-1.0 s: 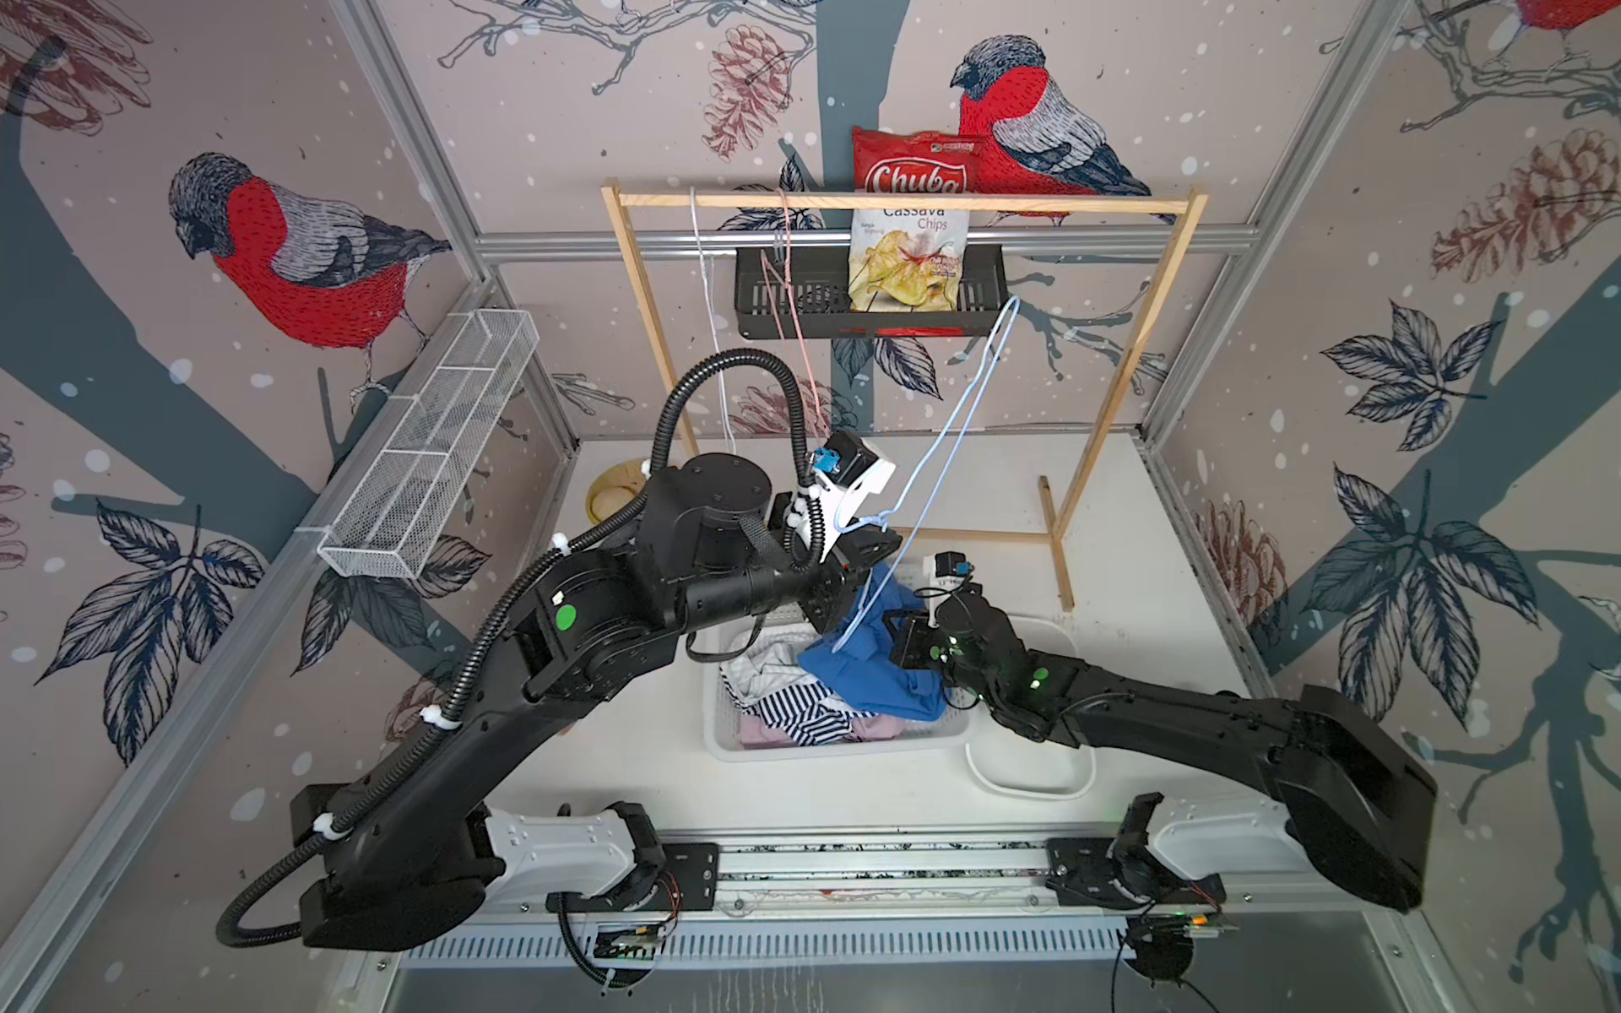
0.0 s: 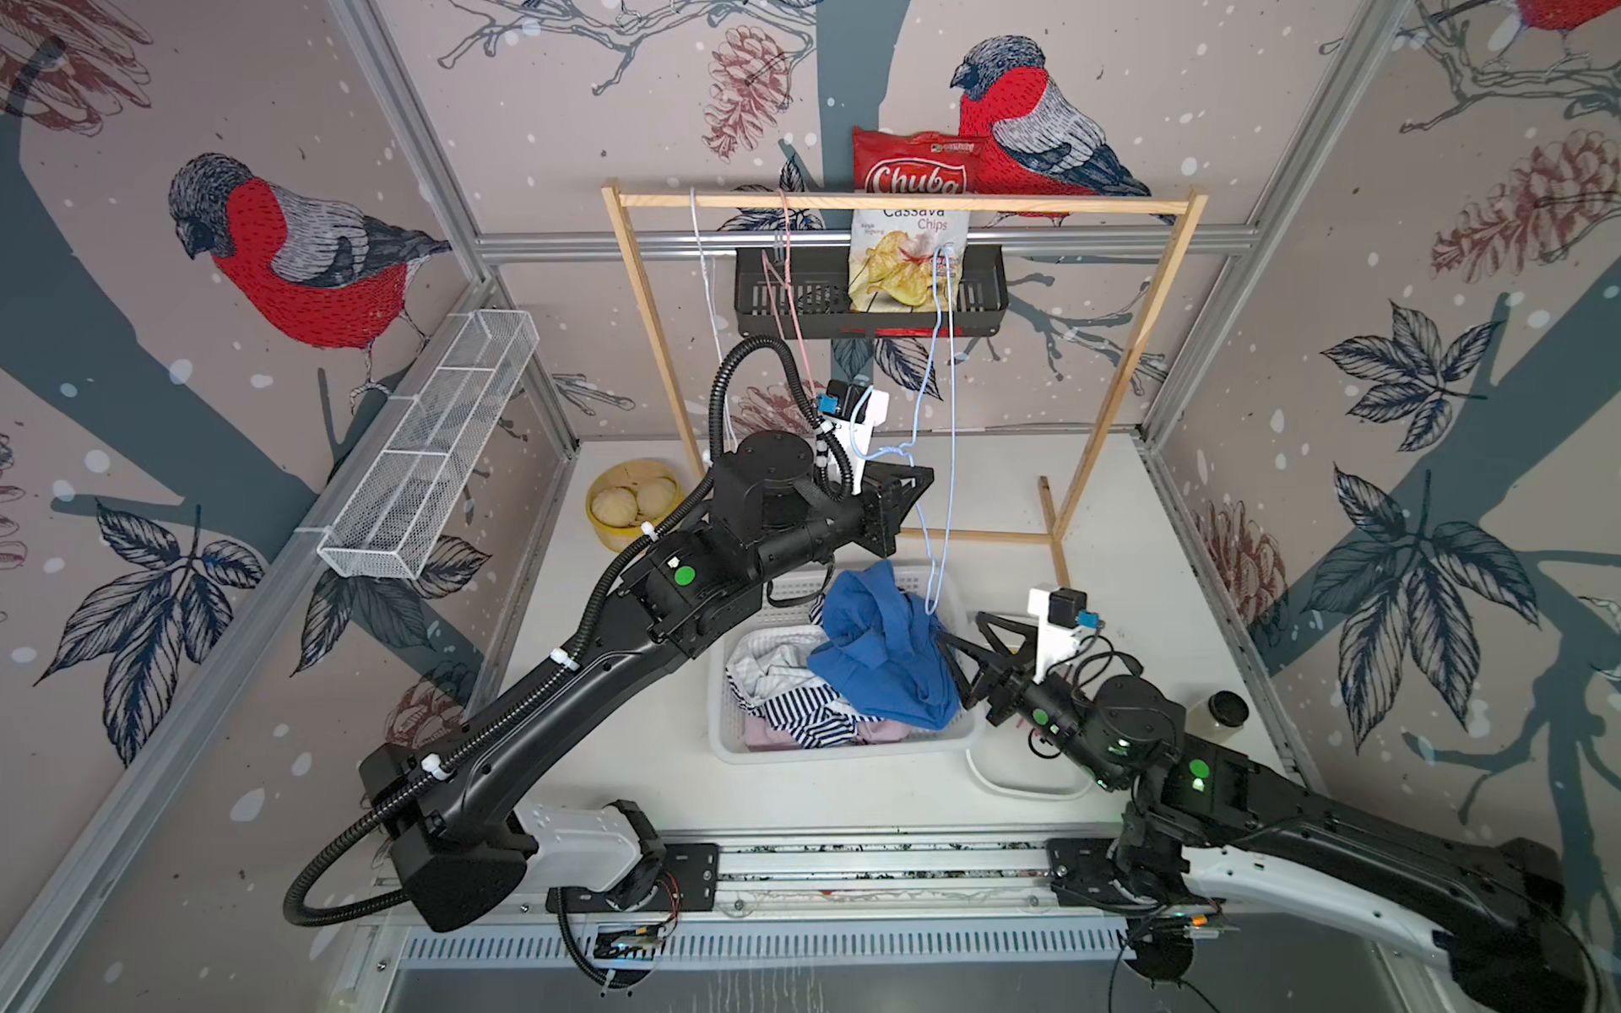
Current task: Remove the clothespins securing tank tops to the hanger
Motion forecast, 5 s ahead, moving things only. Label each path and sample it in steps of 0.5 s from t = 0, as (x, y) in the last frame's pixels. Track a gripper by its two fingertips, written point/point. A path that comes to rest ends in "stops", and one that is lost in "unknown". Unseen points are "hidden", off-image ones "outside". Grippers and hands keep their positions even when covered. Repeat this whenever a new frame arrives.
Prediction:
light blue wire hanger: (929, 438) (924, 442) (933, 433) (940, 424) (940, 420) (940, 419) (942, 423) (1018, 370) (1023, 317) (985, 306) (989, 323)
robot's left gripper: (925, 471)/(927, 472) (920, 459)/(922, 459) (927, 463)/(929, 463) (972, 452)/(974, 452) (962, 458)/(965, 458) (958, 462)/(961, 461) (919, 467)/(993, 454) (863, 496)/(932, 523) (845, 502)/(914, 539) (814, 509)/(884, 546) (809, 509)/(879, 547)
robot's right gripper: (936, 635)/(973, 617) (938, 643)/(998, 622) (979, 611)/(1044, 598) (963, 586)/(1031, 553) (979, 578)/(1036, 550) (983, 570)/(1010, 555) (1020, 559)/(1023, 558) (1046, 509)/(1050, 509) (1042, 446)/(1046, 445) (1010, 416)/(1012, 416) (994, 438)/(1018, 439)

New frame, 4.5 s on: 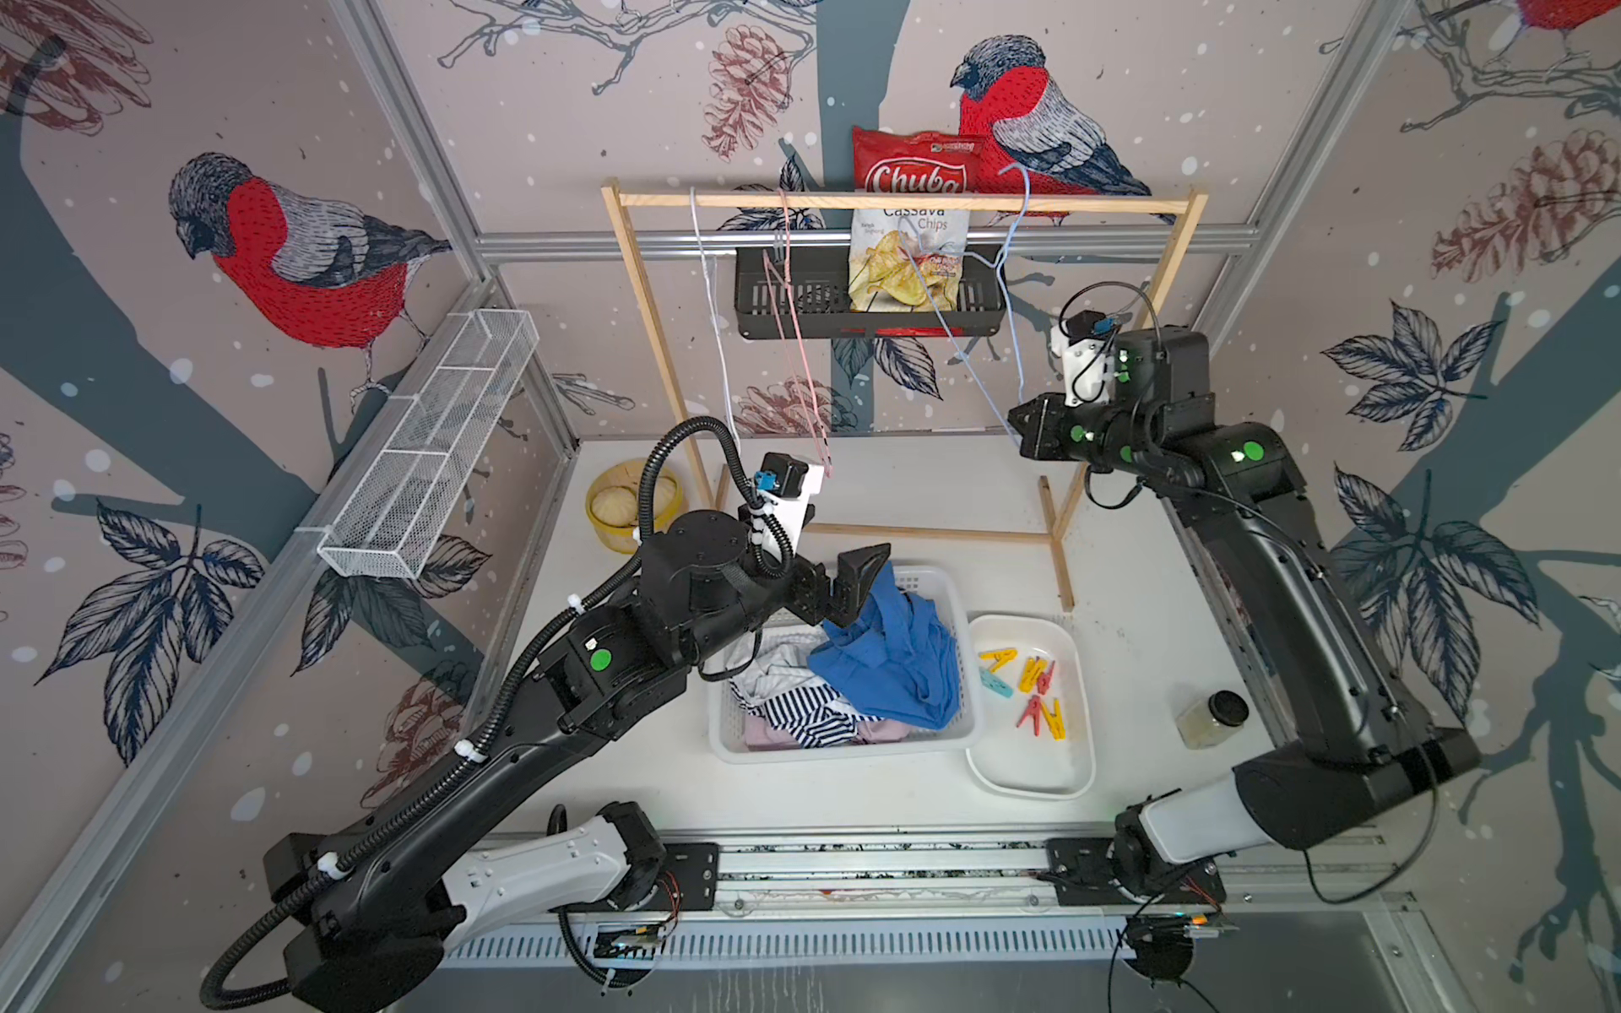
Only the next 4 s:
light blue wire hanger: (985, 306) (989, 323) (992, 339) stops
robot's left gripper: (814, 509)/(884, 546) (809, 509)/(879, 547) (758, 542)/(828, 574) (690, 602)/(762, 611) (614, 616)/(685, 596) (558, 628)/(620, 585) (582, 605)/(644, 579) (623, 571)/(686, 566) (627, 568)/(689, 563)
robot's right gripper: (1010, 416)/(1013, 416) (994, 438)/(1017, 439) (1082, 465)/(1149, 458) (1106, 556)/(1173, 576) (1093, 581)/(1166, 600) (1096, 591)/(1165, 613) (1090, 575)/(1157, 595) (1074, 583)/(1138, 596) (1076, 559)/(1140, 572)

